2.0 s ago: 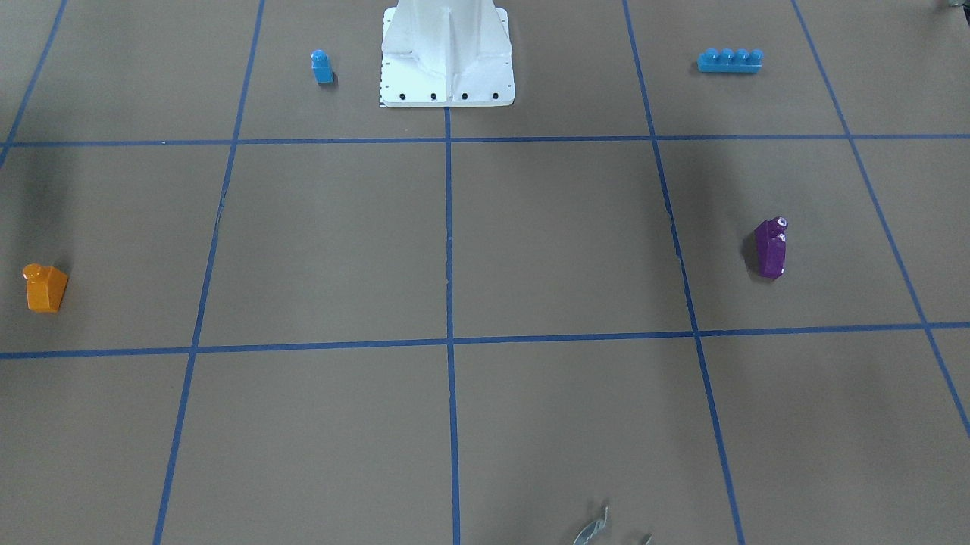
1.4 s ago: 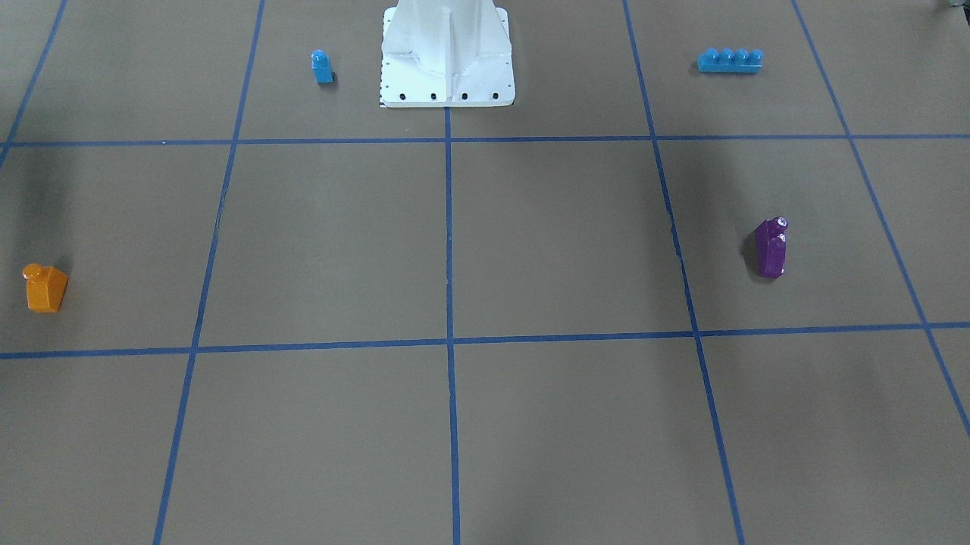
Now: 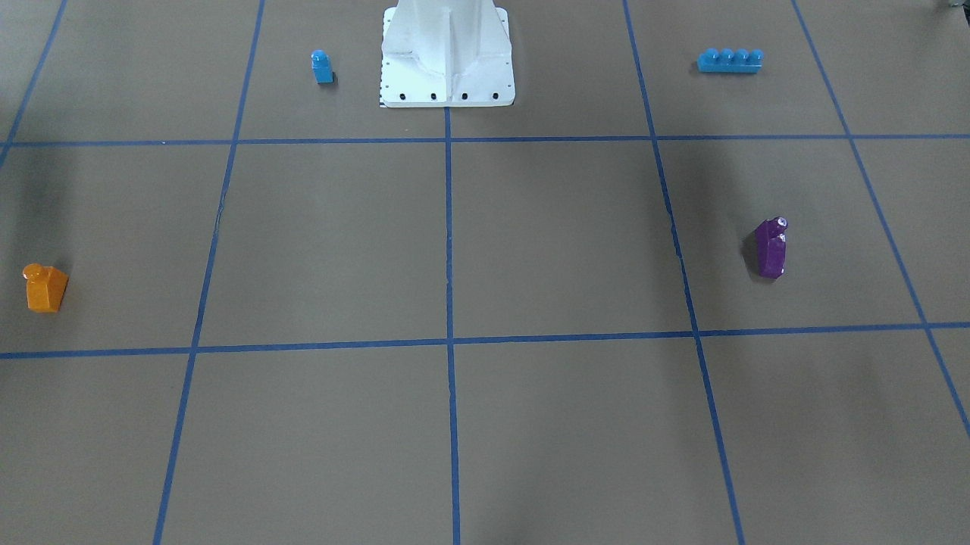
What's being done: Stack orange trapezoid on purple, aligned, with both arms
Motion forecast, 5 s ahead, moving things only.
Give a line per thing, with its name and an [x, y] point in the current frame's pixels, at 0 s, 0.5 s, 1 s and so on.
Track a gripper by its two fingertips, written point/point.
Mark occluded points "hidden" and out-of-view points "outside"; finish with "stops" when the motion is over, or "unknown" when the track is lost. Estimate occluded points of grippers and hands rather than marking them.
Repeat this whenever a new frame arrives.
purple trapezoid block: [771, 248] [771, 248] [771, 248] [771, 248] [771, 248] [771, 248] [744, 248] [692, 248] [640, 247] [556, 250] [481, 256]
robot's left gripper: outside outside/[964, 232] [878, 241]/[825, 233] [820, 234]/[769, 224] [803, 237]/[754, 227] [796, 242]/[751, 234] [783, 245]/[754, 239] [763, 245]/[745, 242] [689, 246]/[669, 243] [561, 235]/[542, 233] [482, 245]/[463, 245]

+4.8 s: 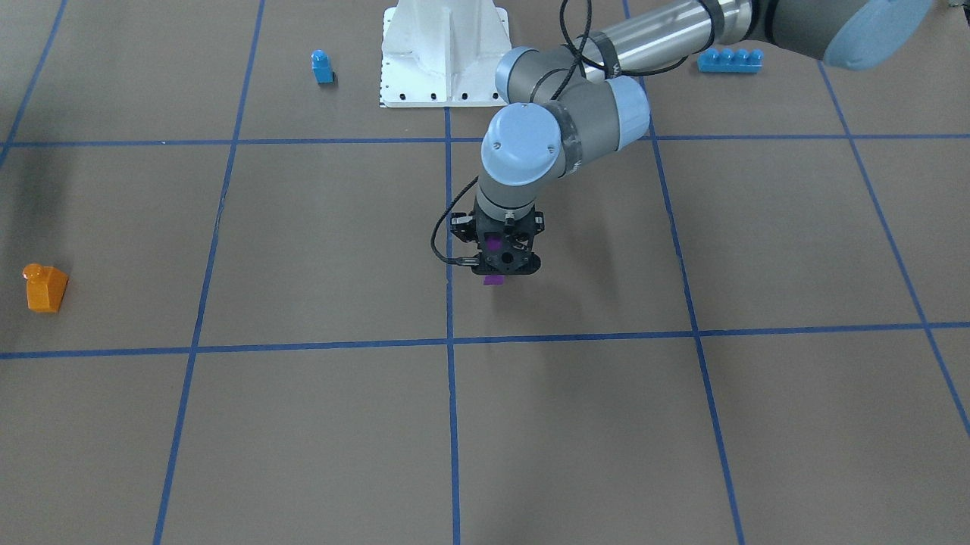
purple trapezoid block: [493, 254] [467, 258] [450, 260] stops
robot's left gripper: [502, 244]/[482, 243] [468, 247]/[449, 247] [458, 250]/[439, 249] [460, 250]/[439, 250] [469, 248]/[415, 247] [477, 251]/[419, 250] [481, 250]/[423, 250] [482, 250]/[424, 250] [485, 251]/[427, 251] stops
robot's right gripper: outside outside outside outside outside [40, 264]/outside [63, 273]/[5, 278] [74, 280]/[17, 285] [76, 282]/[23, 287] [76, 284]/[28, 288] [70, 288]/[48, 290]

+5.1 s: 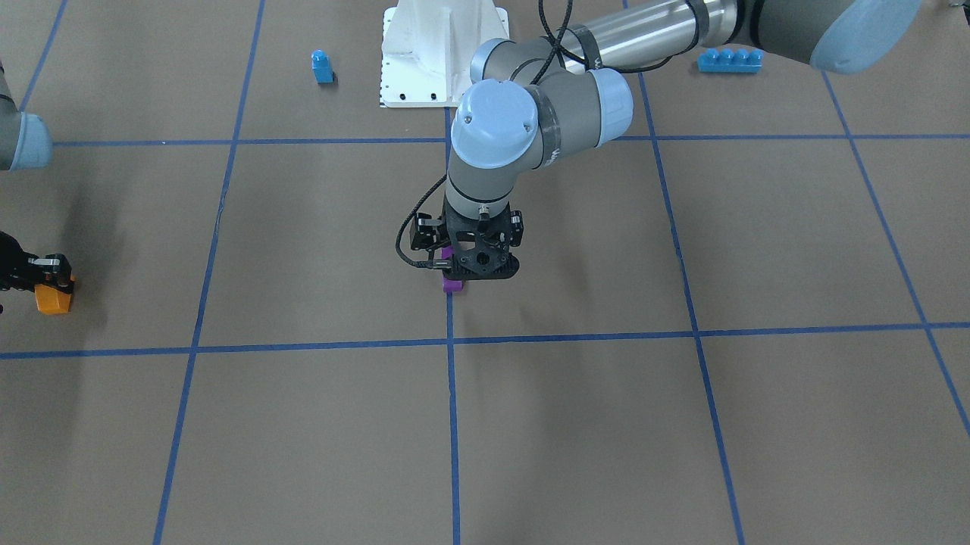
orange trapezoid block: [53, 291] [93, 300] [203, 280] [319, 257] [435, 234] [448, 234] stops
robot's left gripper: [489, 253]/[432, 254] [535, 250]/[478, 252] [621, 248]/[567, 250] [657, 250]/[603, 253] stops
robot's right gripper: [71, 289]/[49, 291] [108, 298]/[86, 301] [287, 278]/[266, 282] [426, 243]/[406, 246] [457, 231]/[437, 234] [461, 235]/[441, 238] stops

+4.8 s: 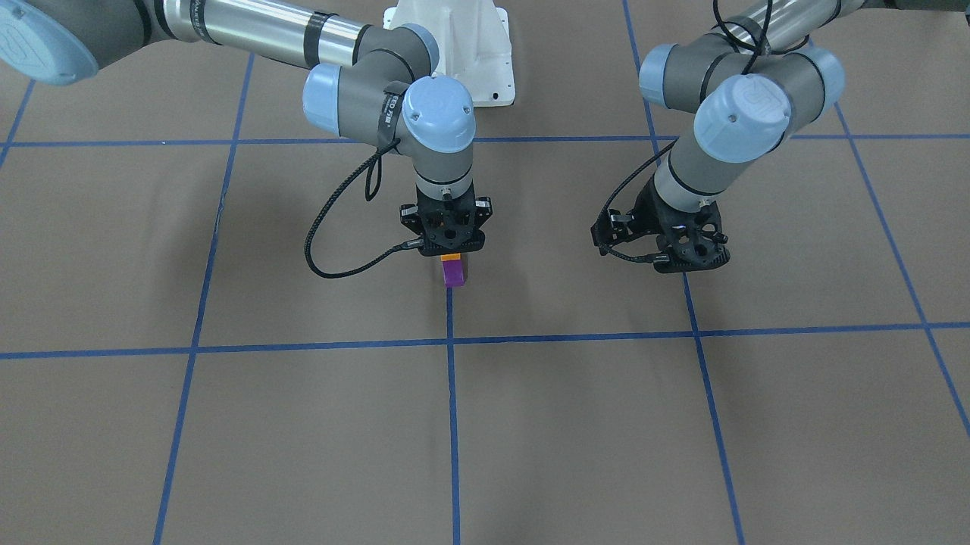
robot's left gripper: [656, 246]/[603, 250] [656, 246]/[603, 250] [655, 245]/[601, 248] [679, 246]/[623, 247] [778, 241]/[719, 234] [891, 232]/[829, 221] [952, 213]/[893, 205] outside/[927, 199] outside/[948, 204] outside/[949, 208] outside/[954, 207]
robot's right gripper: [459, 238]/[440, 240] [459, 239]/[439, 241] [477, 235]/[424, 241] [417, 238]/[360, 243] [247, 251]/[184, 254] [35, 240]/outside outside outside outside outside outside

